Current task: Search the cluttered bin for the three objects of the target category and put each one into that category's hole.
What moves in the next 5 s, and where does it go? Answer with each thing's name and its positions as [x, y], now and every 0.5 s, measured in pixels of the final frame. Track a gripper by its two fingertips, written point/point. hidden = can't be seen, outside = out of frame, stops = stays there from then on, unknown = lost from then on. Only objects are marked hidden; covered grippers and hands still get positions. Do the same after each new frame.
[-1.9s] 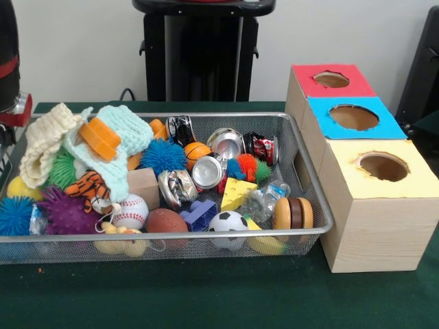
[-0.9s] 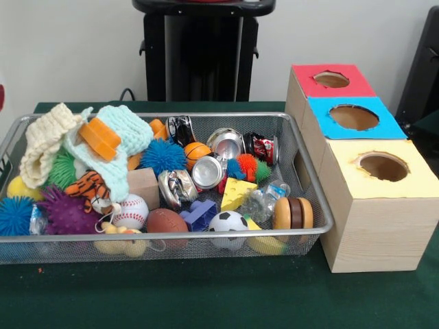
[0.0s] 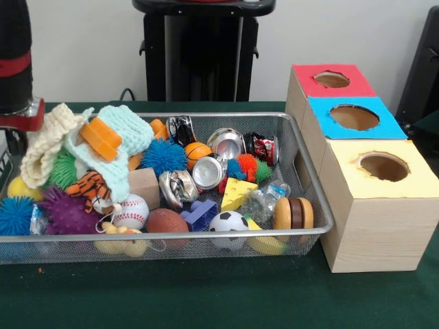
cream knitted cloth: [48, 144] [47, 146] [53, 148] [79, 150] [99, 151] [132, 152] [170, 150] [195, 147] [213, 139] stops
mint knitted cloth: [110, 147] [110, 147] [112, 148] [128, 152] [140, 156] [164, 161] [185, 164] [187, 163] [182, 160] stops
blue spiky ball: [163, 158] [163, 158] [163, 158] [167, 156] [171, 156] hidden hidden hidden [169, 154] stops
purple spiky toy: [69, 212] [69, 212] [69, 212] [72, 213] [75, 214] [78, 213] stops
green-headed spiky caterpillar toy: [63, 168] [63, 168] [66, 170] [85, 177] [98, 181] [118, 183] [142, 182] [145, 177] [141, 178] stops
orange building brick: [100, 138] [100, 138] [102, 138] [125, 141] [144, 143] [177, 150] [201, 152] [209, 151] hidden hidden hidden
orange building brick: [145, 144] [145, 144] [145, 144] [150, 143] [155, 143] [157, 143] [152, 143] stops
plush tiger: [91, 191] [91, 191] [95, 192] [107, 211] [111, 221] stops
white baseball: [130, 212] [130, 212] [130, 212] [134, 213] [137, 214] [147, 216] [158, 216] stops
wooden cube: [142, 188] [142, 188] [143, 188] [154, 188] [162, 188] [183, 187] hidden hidden hidden hidden hidden
crushed silver can: [178, 188] [178, 188] [178, 188] [187, 187] [194, 186] [217, 185] [229, 187] stops
brown toy football: [167, 228] [167, 228] [167, 228] [171, 230] [173, 231] [184, 231] [193, 231] stops
gripper: [11, 152]/[11, 152] [15, 165]/[15, 165] [13, 176]/[13, 176] [49, 186]/[49, 186] [66, 185]/[66, 185] [87, 180]/[87, 180] [128, 172]/[128, 172] [155, 160]/[155, 160] [176, 137]/[176, 137] [195, 122]/[195, 122] [205, 119]/[205, 119]

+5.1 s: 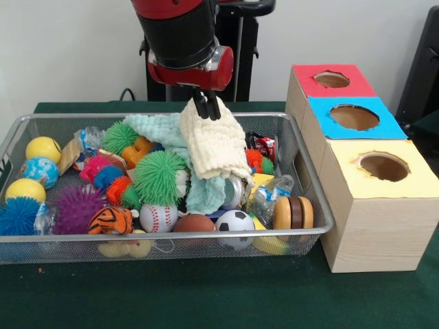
cream knitted cloth: [215, 139] [215, 139] [215, 141] [217, 147] [207, 132] [107, 55] [62, 35] [78, 41] [42, 59] [0, 89] [31, 108]
mint knitted cloth: [182, 160] [182, 160] [182, 160] [180, 162] [174, 155] [69, 90] [27, 72] [41, 84] [7, 110] hidden [6, 156]
gripper: [205, 119]/[205, 119] [217, 123]/[192, 119] [202, 148]/[178, 143] [186, 164]/[185, 164] [175, 136]/[174, 136] [89, 47]/[89, 47] [26, 25]/[26, 25] [58, 36]/[58, 36] [29, 52]/[29, 52] outside [1, 102]/[1, 102]

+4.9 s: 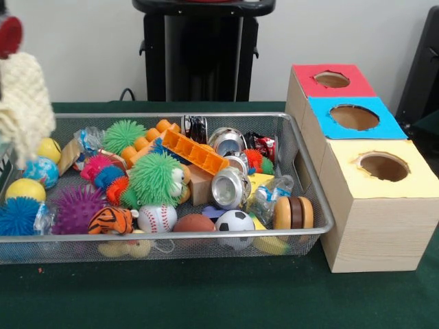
cream knitted cloth: [21, 106] [55, 112] [73, 117] [69, 148] [67, 163] stops
mint knitted cloth: [0, 154] [21, 159] [31, 162] [31, 183] [32, 194] stops
gripper: outside [40, 110]/[40, 110] [42, 107]/[42, 107] [30, 102]/[1, 95] [24, 100]/outside [51, 88]/[23, 82] [120, 82]/[91, 78] [157, 109]/[129, 106] [166, 143]/[142, 140] [179, 168]/[159, 166] [172, 176]/[172, 176]

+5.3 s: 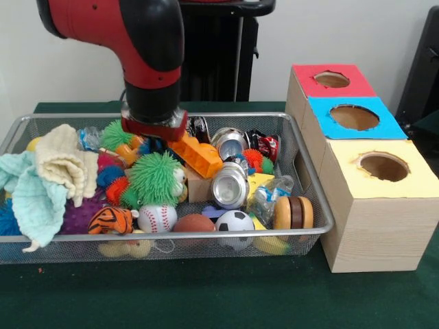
cream knitted cloth: [67, 163] [59, 161] [57, 160] [62, 162] stops
blue spiky ball: [160, 155] [85, 141] [33, 132] stops
orange building brick: [193, 154] [186, 150] stops
orange building brick: [144, 143] [132, 145] [125, 148] stops
gripper: [159, 167]/[159, 167] [83, 120]/[83, 120] [18, 104]/[18, 104] [24, 104]/[21, 103] [44, 113]/[19, 105] [56, 113]/[29, 105] [92, 104]/[63, 97] [145, 112]/[113, 107] [188, 136]/[156, 131] [191, 204]/[159, 198] [189, 246]/[159, 240]

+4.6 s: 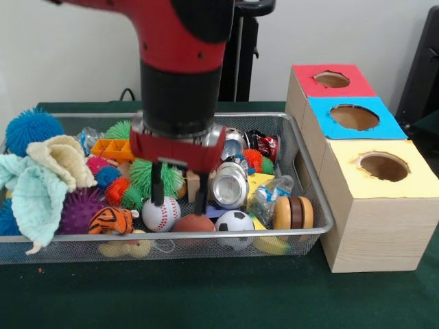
cream knitted cloth: [62, 162] [62, 162] [62, 162] [62, 162] [62, 162] [62, 162] [62, 162] [60, 163] [59, 165] [58, 168] [57, 170]
purple spiky toy: [80, 212] [80, 212] [80, 212] [80, 212] [80, 212] [80, 212] [80, 212] [78, 214] [75, 217] [74, 221] [76, 222]
gripper: [189, 214]/[158, 208] [189, 250]/[161, 243] [186, 256]/[158, 249] [184, 211]/[155, 204] [193, 130]/[163, 123] [193, 117]/[167, 111] [171, 147]/[147, 139] [146, 200]/[122, 192] [112, 222]/[88, 213] [107, 235]/[84, 226] [96, 234]/[96, 234]

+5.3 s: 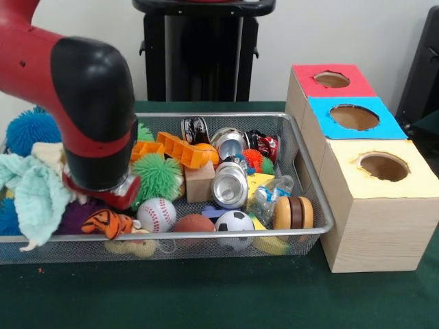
cream knitted cloth: [59, 169] [78, 166] [83, 171] stops
mint knitted cloth: [32, 195] [43, 194] stops
blue spiky ball: [35, 133] [43, 134] [56, 134] stops
purple spiky toy: [82, 219] [134, 181] [170, 159] [188, 174] [197, 190] stops
plush tiger: [108, 223] [166, 215] [167, 216] [169, 217] stops
yellow plush duck: [130, 244] [141, 231] [129, 233] [119, 238] stops
gripper: [103, 225]/[103, 225] [143, 164]/[143, 164] [171, 143]/[171, 143] [203, 146]/[178, 140] [184, 146]/[159, 139] [52, 147]/[27, 135] [10, 156]/outside [49, 159]/[26, 149] [63, 159]/[39, 150] [83, 151]/[58, 142] [107, 156]/[81, 148]

